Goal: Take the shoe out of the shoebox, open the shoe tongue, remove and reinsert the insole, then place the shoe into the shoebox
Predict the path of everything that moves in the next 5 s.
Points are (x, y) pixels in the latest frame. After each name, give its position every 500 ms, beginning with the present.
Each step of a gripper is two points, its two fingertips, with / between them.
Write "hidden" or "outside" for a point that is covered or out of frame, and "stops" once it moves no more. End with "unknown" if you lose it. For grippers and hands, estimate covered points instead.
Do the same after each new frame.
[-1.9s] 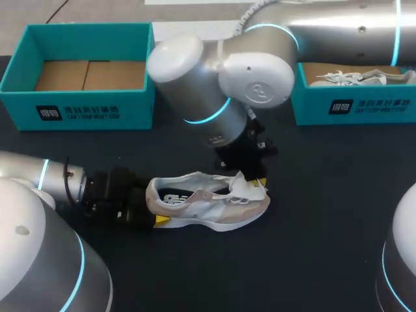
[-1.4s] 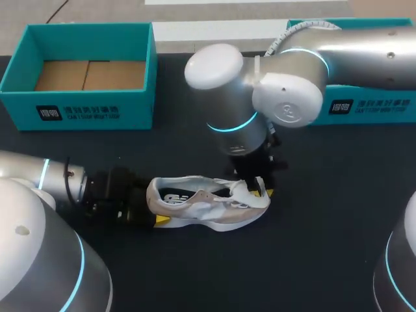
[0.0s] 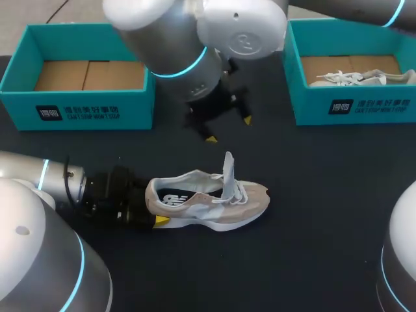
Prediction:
black insole with white logo: (207, 202) (207, 202) (207, 202) (207, 202) (207, 202) (207, 202) (207, 202) (207, 202) (207, 202) (207, 201) (202, 194)
robot's right gripper: (217, 140)/(243, 125) (206, 141)/(207, 139) (193, 173)/(193, 173) (192, 191)/(192, 191) (195, 190)/(195, 190) (192, 188)/(192, 188) (194, 193)/(194, 193) (195, 196)/(195, 188) (191, 206)/(190, 199) (194, 202)/(194, 202) (202, 181)/(202, 180)

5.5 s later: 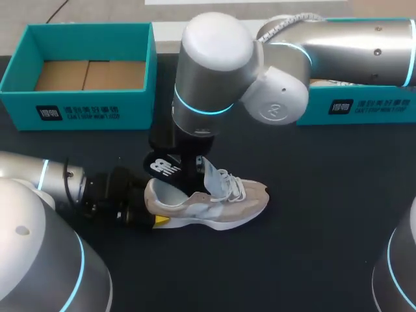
black insole with white logo: (196, 187) (185, 186) (183, 186) (183, 186) (183, 186) (183, 186) (183, 186) (179, 182) (173, 165) (171, 149) (168, 132)
robot's right gripper: (185, 171)/(185, 171) (172, 171)/(172, 170) (182, 182)/(178, 164) (183, 183)/(177, 160) (173, 179)/(172, 163) (173, 187)/(170, 172) (166, 185)/(163, 179) (159, 182)/(159, 182) (150, 156)/(150, 155) (153, 135)/(153, 134) (149, 120)/(149, 119)

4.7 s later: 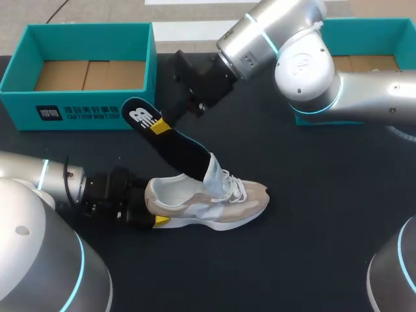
black insole with white logo: (171, 144) (167, 125) (166, 111) (164, 96) (174, 91) (201, 92) (214, 93) (221, 95) (237, 97) (245, 110) (244, 127)
robot's right gripper: (154, 133)/(153, 133) (139, 103)/(139, 103) (130, 83)/(130, 83) (149, 74)/(149, 73) (161, 67)/(161, 67) (189, 71)/(189, 71) (204, 71)/(204, 71) (206, 71)/(206, 71) (226, 64)/(226, 65) (237, 79)/(237, 79) (234, 95)/(234, 95)

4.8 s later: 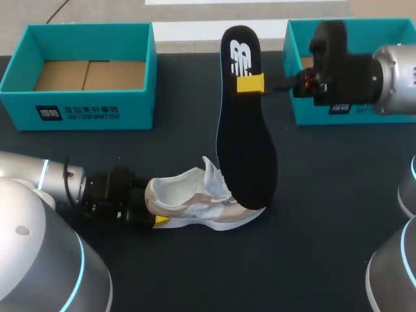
black insole with white logo: (246, 121) (242, 134) (245, 136) stops
robot's left gripper: (168, 195)/(168, 221) (168, 195)/(168, 221) (168, 196)/(168, 222) (162, 193)/(161, 221) (155, 187)/(156, 214) (151, 186)/(152, 214) (151, 178)/(153, 207) (154, 167)/(156, 196) (155, 161)/(156, 190) (151, 150)/(151, 180) (164, 151)/(166, 182)
robot's right gripper: (236, 89)/(236, 89) (234, 101)/(234, 101) (237, 105)/(237, 105) stops

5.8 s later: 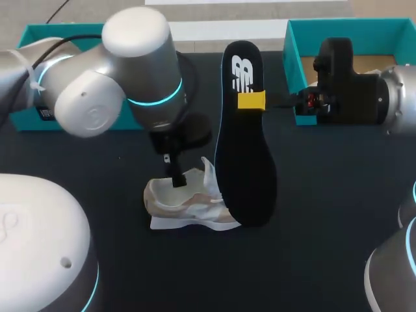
beige and white sneaker: (205, 200) (205, 200) (205, 200) (205, 200) (205, 200) (203, 197) (201, 190) (199, 183) (195, 176) (212, 178) (223, 187)
robot's left gripper: (177, 158)/(181, 187) (179, 157)/(184, 186) (184, 158)/(186, 188) (189, 166)/(189, 195) (197, 176)/(198, 189) (195, 187)/(195, 188) (191, 168)/(190, 169) (205, 168)/(204, 168) (203, 167)/(201, 167) (221, 168)/(220, 168) (233, 180)/(232, 180)

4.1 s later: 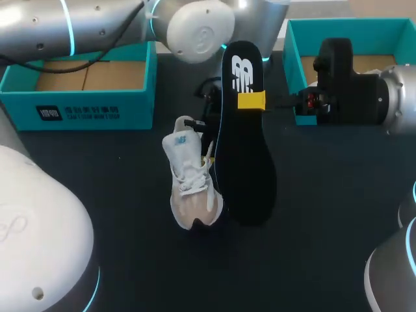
beige and white sneaker: (193, 175) (216, 179) (224, 189) (224, 195) stops
black insole with white logo: (245, 136) (245, 136) (245, 136) (245, 136) (245, 136) (249, 135) (267, 126) (285, 118) (291, 115) (281, 118) (281, 118)
robot's left gripper: (203, 167)/(202, 167) (226, 170)/(224, 170) (233, 182)/(232, 181) (233, 188)/(231, 188) (248, 180)/(226, 175) (257, 144)/(224, 141) (251, 116)/(215, 114) (235, 94)/(196, 94) (219, 77)/(180, 84) (211, 73)/(176, 85) (210, 67)/(178, 85)
robot's right gripper: (237, 105)/(237, 105) (237, 105)/(237, 105) (237, 105)/(237, 105) (237, 105)/(237, 105) (237, 105)/(237, 105) (237, 105)/(237, 105) (268, 90)/(268, 90) (301, 74)/(301, 75) (287, 86)/(287, 87) (281, 84)/(281, 85) (281, 84)/(281, 84)

